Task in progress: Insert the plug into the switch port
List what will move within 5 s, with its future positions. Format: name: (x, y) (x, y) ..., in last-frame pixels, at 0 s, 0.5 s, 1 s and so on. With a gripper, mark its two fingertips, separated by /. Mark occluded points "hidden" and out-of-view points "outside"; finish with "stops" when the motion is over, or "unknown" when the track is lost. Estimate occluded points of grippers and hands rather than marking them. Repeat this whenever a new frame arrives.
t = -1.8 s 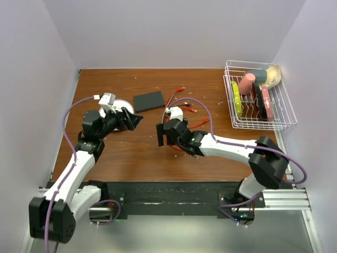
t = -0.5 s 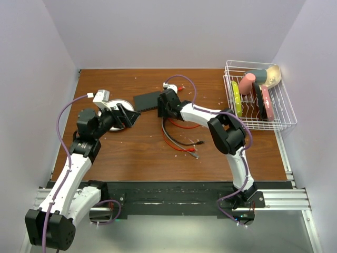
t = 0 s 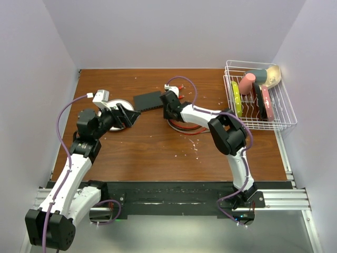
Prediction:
black ethernet cable: (181, 121) (192, 126) (192, 134) (192, 135) (192, 135) (187, 134) (179, 141) (175, 145) (174, 147) (173, 147) (171, 147)
red ethernet cable: (182, 123) (196, 134) stops
grey ethernet cable: (180, 122) (193, 132) (193, 132) (193, 132) (193, 132) (191, 132) stops
robot's left gripper: (126, 111)/(139, 112) (126, 113)/(139, 113) (128, 114)/(141, 115) (128, 114)/(141, 115) (128, 114)/(141, 115) (130, 114)/(142, 115) (138, 118)/(147, 118) (142, 121)/(148, 121) (151, 121)/(151, 121) (150, 122)/(151, 122) (148, 124)/(148, 125)
robot's right gripper: (168, 115)/(168, 115) (182, 119)/(183, 118) (178, 126)/(187, 122) (176, 121)/(181, 120) (175, 125)/(175, 125) (171, 123)/(171, 123) (159, 139)/(159, 139) (155, 139)/(155, 139) (154, 142)/(154, 142) (153, 141)/(162, 132) (149, 139)/(153, 131)

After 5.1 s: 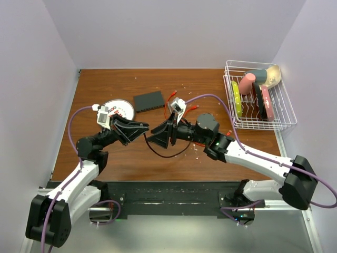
black network switch: (148, 101) (148, 101) (148, 101) (148, 101) (148, 101) (148, 101) (148, 101) (148, 102) (150, 106) (155, 111) (156, 112)
black ethernet cable: (171, 148) (171, 148) (171, 148) (171, 153) (183, 150) (192, 150) (195, 151) (195, 151) (196, 152) (198, 154) (199, 149)
robot's left gripper: (148, 125)/(148, 126) (148, 126)/(148, 127) (148, 126)/(148, 128) (147, 119)/(149, 133) (128, 105)/(140, 110) (132, 104)/(147, 102) (141, 87)/(156, 85) (146, 86)/(160, 86) (145, 99)/(157, 99) (149, 106)/(161, 107) (152, 91)/(164, 91)
robot's right gripper: (147, 139)/(150, 132) (144, 138)/(146, 133) (142, 137)/(143, 135) (143, 136)/(143, 136) (154, 133)/(154, 133) (169, 129)/(169, 129) (170, 131)/(170, 131) (169, 132)/(169, 132) (170, 133)/(170, 133) (171, 137)/(171, 137) (173, 134)/(173, 134)

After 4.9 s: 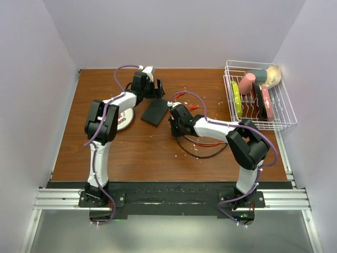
black network switch: (156, 112) (156, 112) (153, 126) (151, 138) stops
black ethernet cable: (199, 150) (198, 147) (201, 151) (199, 155) (194, 160) (192, 162) (190, 162) (189, 162) stops
robot's left gripper: (152, 93)/(164, 93) (156, 94)/(164, 96) (154, 109)/(159, 110) (152, 121)/(160, 123) (139, 121)/(151, 122) (137, 134)/(147, 134) (138, 132)/(147, 132) stops
robot's right gripper: (174, 134)/(174, 134) (173, 131)/(173, 131) (178, 138)/(178, 138) (173, 145)/(174, 145) (166, 155)/(167, 155) (165, 159)/(165, 159) (161, 158)/(161, 158) stops

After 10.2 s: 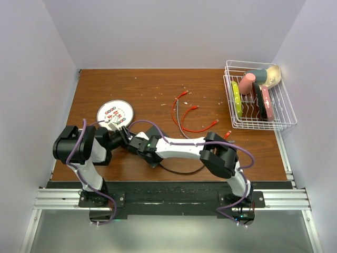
robot's left gripper: (139, 138)/(142, 137) (139, 138)/(142, 137) (139, 138)/(141, 138) (139, 139)/(140, 138) (138, 138)/(139, 137) (139, 139)/(140, 138) (140, 138)/(142, 138) (140, 138)/(142, 137) (137, 137)/(144, 135) (130, 129)/(139, 126) (125, 114)/(135, 112)
robot's right gripper: (158, 162)/(158, 162) (155, 161)/(156, 161) (156, 160)/(156, 160) (156, 160)/(156, 160) (155, 158)/(155, 158) (156, 158)/(156, 158) (157, 157)/(157, 157) (157, 156)/(157, 156) (156, 156)/(157, 155) (151, 151)/(166, 142) (166, 120)/(183, 116)

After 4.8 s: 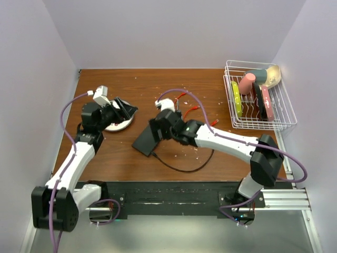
black ethernet cable: (191, 162) (191, 162) (191, 162) (193, 159) (195, 151) (195, 149) (188, 150) stops
red ethernet cable: (196, 134) (196, 134) (196, 134) (199, 130) (207, 97) (222, 69) (250, 46) (230, 90) (203, 136) (194, 148) (191, 151)
grey ethernet cable: (193, 132) (193, 132) (193, 132) (197, 130) (189, 112) (202, 141) (222, 143) (225, 143) stops
robot's left gripper: (126, 111)/(136, 108) (125, 119)/(136, 116) (126, 120)/(136, 118) (126, 120)/(136, 117) (126, 121)/(136, 118) (125, 120)/(136, 117) (125, 119)/(136, 117) (125, 119)/(136, 117) (131, 122)/(140, 122) (144, 135)/(150, 135) (146, 134)/(152, 134)
robot's right gripper: (156, 134)/(174, 127) (175, 115)/(190, 113) (181, 111)/(191, 112) (187, 106)/(187, 106) (208, 62)/(208, 62) (241, 31)/(241, 31) (253, 6)/(253, 6) (207, 64)/(207, 64) (177, 128)/(177, 128) (167, 145)/(167, 145) (163, 148)/(163, 148)

